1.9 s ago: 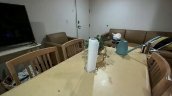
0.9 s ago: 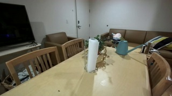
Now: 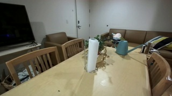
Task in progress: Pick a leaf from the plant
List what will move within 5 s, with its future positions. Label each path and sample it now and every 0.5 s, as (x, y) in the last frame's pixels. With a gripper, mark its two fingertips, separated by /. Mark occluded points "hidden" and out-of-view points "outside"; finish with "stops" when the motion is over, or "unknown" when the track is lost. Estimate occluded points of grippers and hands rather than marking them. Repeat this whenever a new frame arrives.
gripper: outside outside outside outside/(150, 2) (149, 6)/(136, 10) (142, 13)/(130, 17) (142, 13)/(130, 17) (138, 21)/(127, 26) (131, 30)/(121, 35) (128, 31)/(118, 37) (125, 34)/(115, 39)

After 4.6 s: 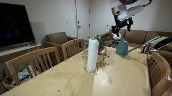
white paper towel roll: (92, 55) (92, 55) (92, 55) (92, 55) (92, 55) (92, 55) (91, 55) (91, 55) (90, 55) stops
gripper: (128, 31)/(118, 37) (123, 36)/(113, 40) (117, 43)/(107, 46) (115, 45)/(106, 48) (115, 45)/(106, 49) (115, 47)/(106, 51) (110, 49)/(101, 53) (108, 46)/(99, 50) (106, 48)/(98, 51) (104, 48)/(97, 52) (106, 50)/(100, 54)

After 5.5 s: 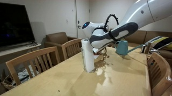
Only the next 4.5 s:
white paper towel roll: (88, 55) (88, 55) (88, 55) (88, 55) (87, 56) (83, 56) (76, 59) (63, 77) (61, 79) (61, 79)
wire paper towel holder: (89, 61) (89, 61) (89, 61) (89, 61) (88, 61) (85, 61) (82, 63) (76, 71) (74, 71) (74, 71)
gripper: (105, 49)/(98, 54) (104, 49)/(98, 54) (103, 51)/(99, 53) (101, 52)/(101, 52) (100, 53)/(100, 53) (99, 56)/(99, 56) (100, 58)/(99, 58) (102, 56)/(99, 58) (103, 54)/(96, 59) (98, 54)/(91, 58)

